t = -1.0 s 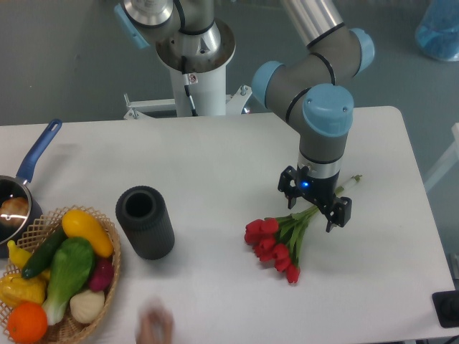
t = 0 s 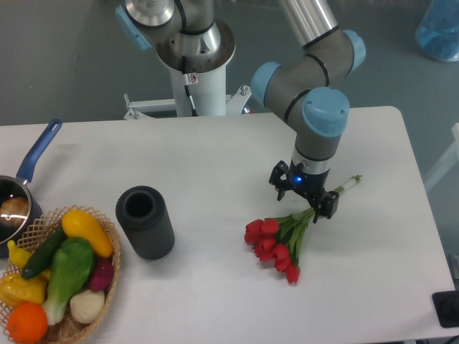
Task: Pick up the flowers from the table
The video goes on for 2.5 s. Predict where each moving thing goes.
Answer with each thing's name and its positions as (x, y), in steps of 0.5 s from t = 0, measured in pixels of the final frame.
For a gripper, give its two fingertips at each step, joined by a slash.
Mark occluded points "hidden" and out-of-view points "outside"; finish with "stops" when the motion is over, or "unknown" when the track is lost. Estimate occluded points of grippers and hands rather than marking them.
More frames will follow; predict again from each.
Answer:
bunch of red tulips: (292, 233) (292, 233) (296, 230) (306, 222) (316, 214) (322, 210)
robot gripper: (280, 200)/(316, 222) (276, 206)/(311, 229) (281, 210)/(312, 230) (296, 209)/(319, 223) (311, 208)/(325, 216) (320, 207)/(329, 212)

